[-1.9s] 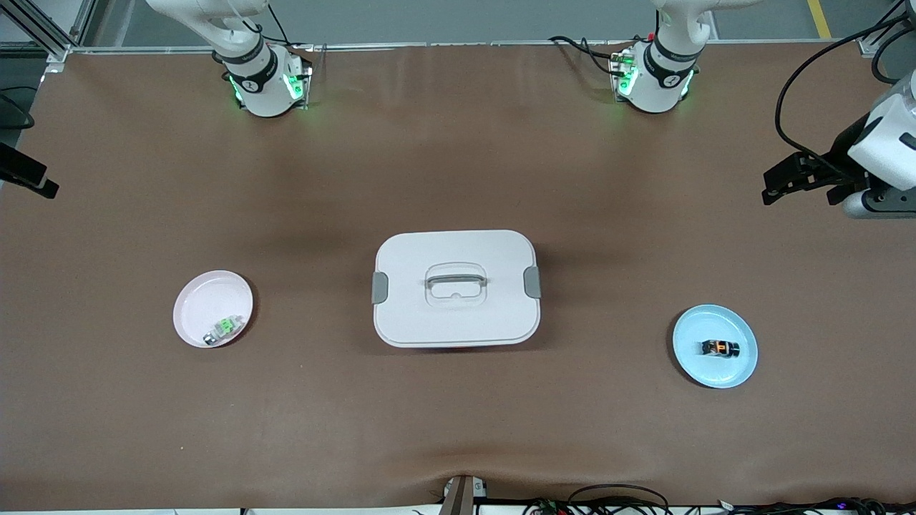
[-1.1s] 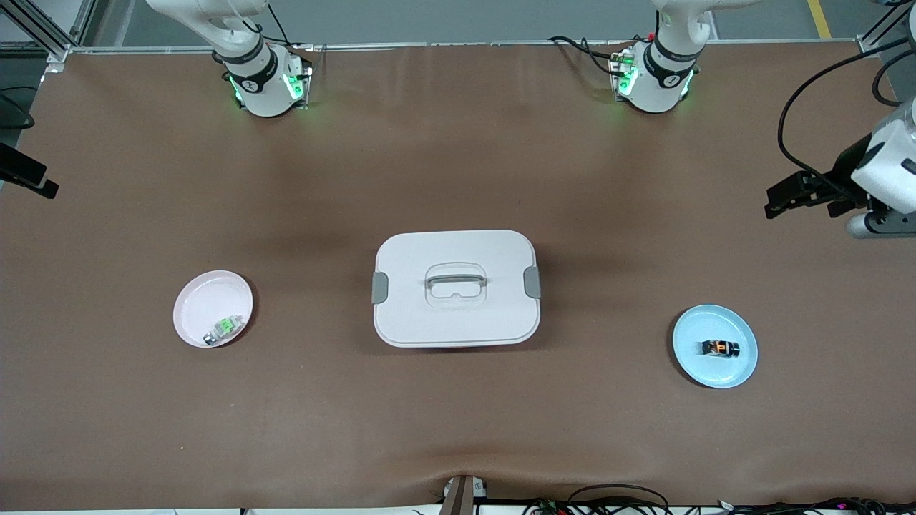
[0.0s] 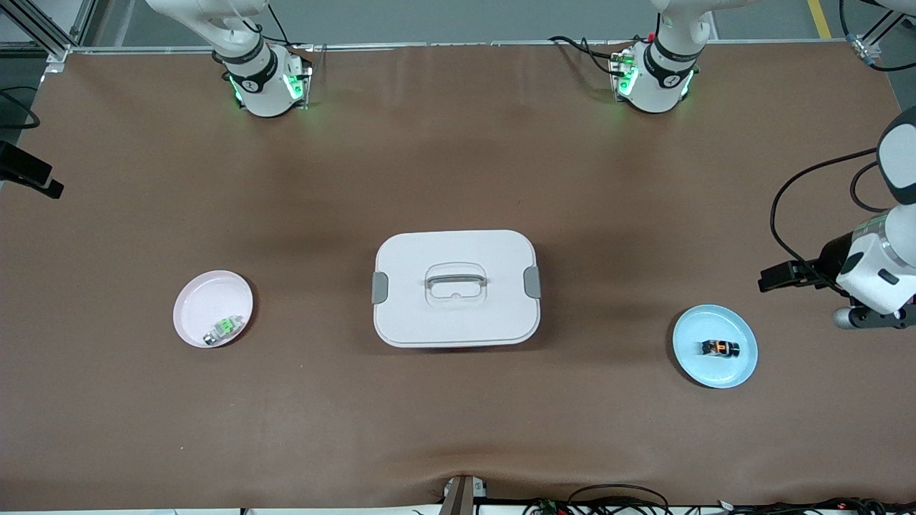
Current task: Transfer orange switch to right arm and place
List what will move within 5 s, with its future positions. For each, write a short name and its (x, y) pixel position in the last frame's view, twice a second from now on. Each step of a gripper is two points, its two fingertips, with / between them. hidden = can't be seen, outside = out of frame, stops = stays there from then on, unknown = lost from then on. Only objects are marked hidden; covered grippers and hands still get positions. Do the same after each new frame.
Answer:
robot's left gripper: (763, 288)/(813, 285) (748, 311)/(797, 312) (740, 326)/(786, 333) (718, 327)/(759, 338) (711, 336)/(751, 346) (702, 343)/(740, 348) (702, 355)/(741, 360) (697, 353)/(735, 357) (699, 353)/(735, 357) (703, 354)/(732, 357) (714, 340)/(743, 340)

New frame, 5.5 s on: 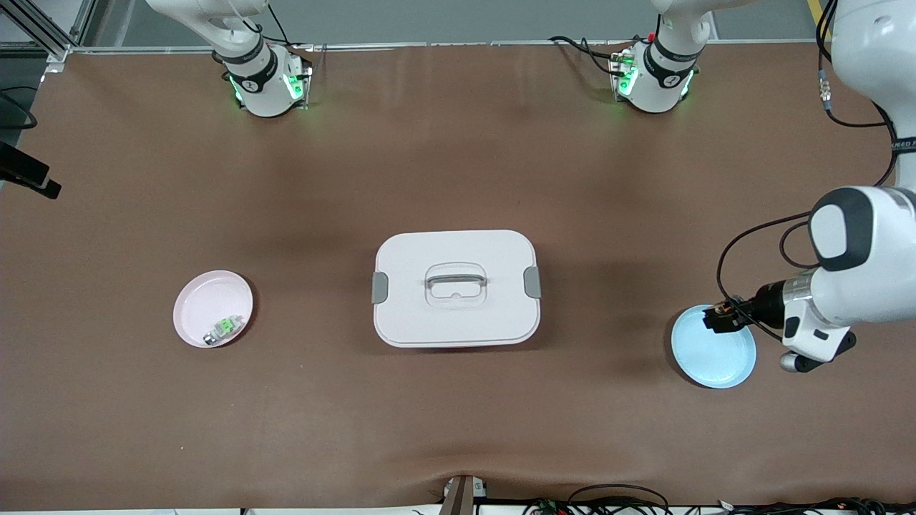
orange and black switch: (714, 318) (670, 295) (611, 273) (545, 257) (463, 224) (423, 198) (418, 207) stops
robot's left gripper: (707, 323)/(733, 310) (668, 307)/(681, 279) (606, 287)/(612, 251) (541, 266)/(543, 228) (460, 237)/(462, 200) (422, 211)/(428, 176) (417, 221)/(422, 186) stops
robot's right gripper: outside/(56, 192) outside/(55, 193) outside/(59, 206) (28, 235)/(85, 242) (93, 249)/(142, 252) (160, 239)/(195, 236) (188, 214)/(219, 208) (272, 208)/(299, 203) (358, 198)/(391, 191) (394, 200)/(426, 195) (408, 202)/(440, 199)

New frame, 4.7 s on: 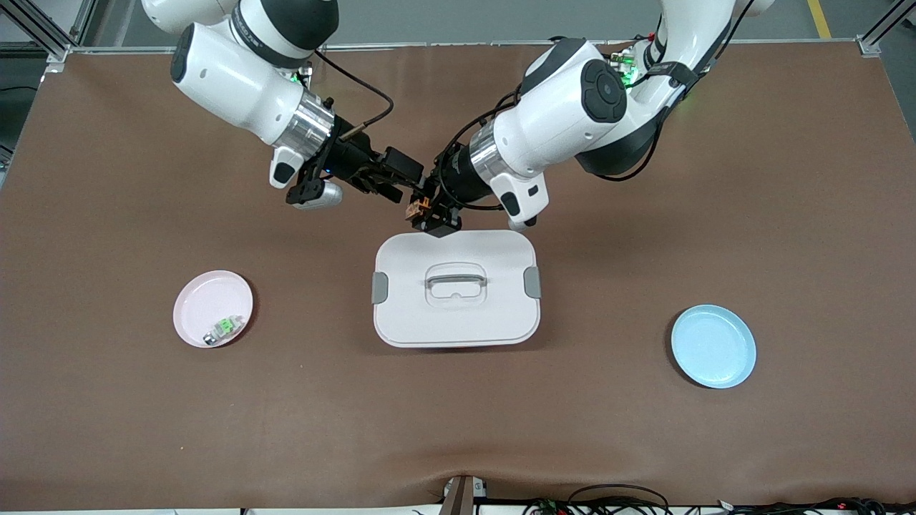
orange and black switch: (417, 209) (417, 209) (417, 209) (417, 209) (416, 210) (406, 215) (305, 235) (248, 253) (206, 268) (190, 274) (201, 283)
robot's left gripper: (416, 225)/(421, 190) (416, 225)/(422, 190) (417, 225)/(422, 190) (416, 225)/(422, 190) (421, 232)/(427, 190) (440, 251)/(444, 203) (475, 270)/(479, 223) (540, 273)/(557, 237) (630, 271)/(665, 248) (714, 271)/(763, 267) (757, 226)/(811, 227)
robot's right gripper: (403, 199)/(435, 194) (411, 204)/(443, 201) (426, 205)/(443, 203) (427, 205)/(442, 203) (426, 206)/(441, 203) (408, 211)/(425, 204) (301, 235)/(319, 224) (216, 260)/(231, 242) (190, 282)/(201, 264) (178, 286)/(187, 269) (189, 294)/(198, 278)

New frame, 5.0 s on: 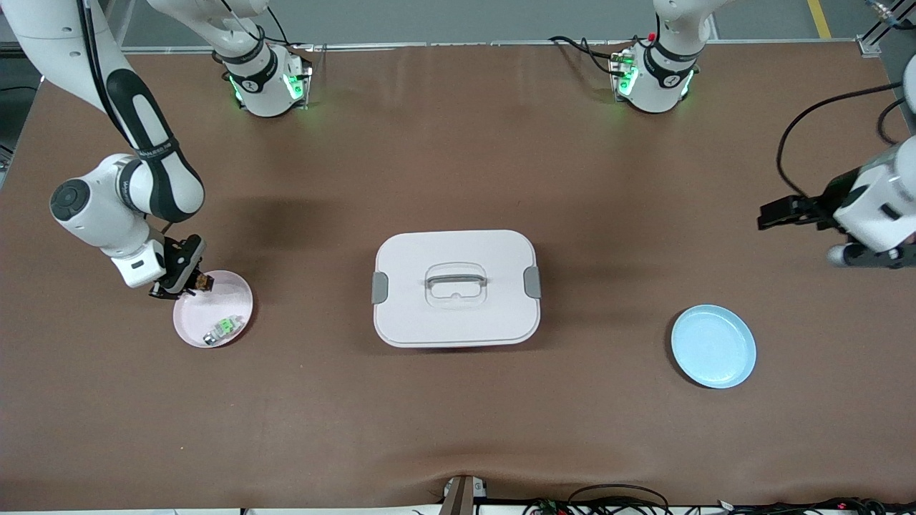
robot's left gripper: (762, 224)/(816, 224) (776, 222)/(833, 222) (775, 227)/(832, 227) (769, 228)/(826, 229) (764, 233)/(823, 232) (766, 236)/(824, 235) (766, 220)/(825, 218) (769, 195)/(828, 192) (775, 186)/(835, 183) (774, 200)/(833, 196) (775, 202)/(834, 199)
robot's right gripper: (190, 294)/(199, 278) (205, 300)/(214, 284) (205, 300)/(214, 285) (202, 308)/(217, 283) (204, 312)/(223, 279) (196, 317)/(217, 282) (155, 316)/(187, 285) (109, 277)/(152, 268) (63, 267)/(118, 266) (42, 238)/(100, 236) outside/(65, 180)

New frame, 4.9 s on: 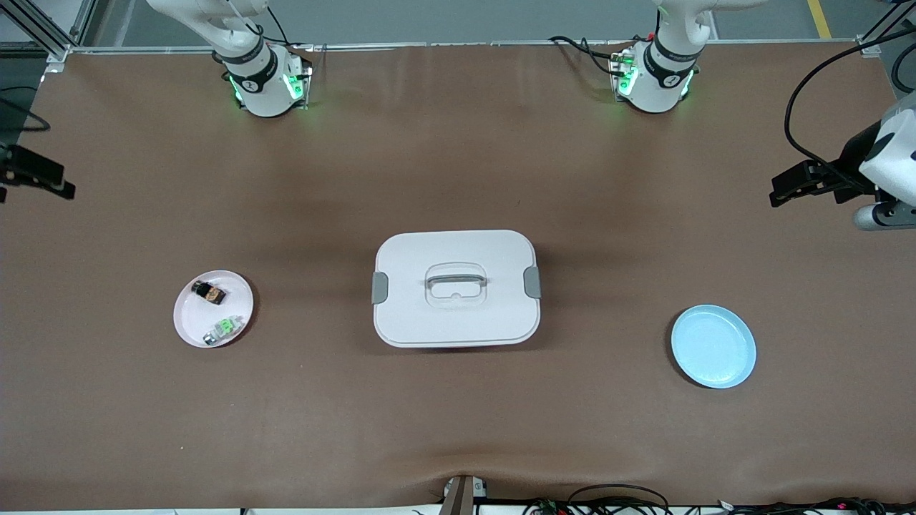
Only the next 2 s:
robot's right gripper: (6, 195)/(71, 192) (15, 178)/(78, 174) (39, 177)/(100, 171) (37, 171)/(97, 165) unknown

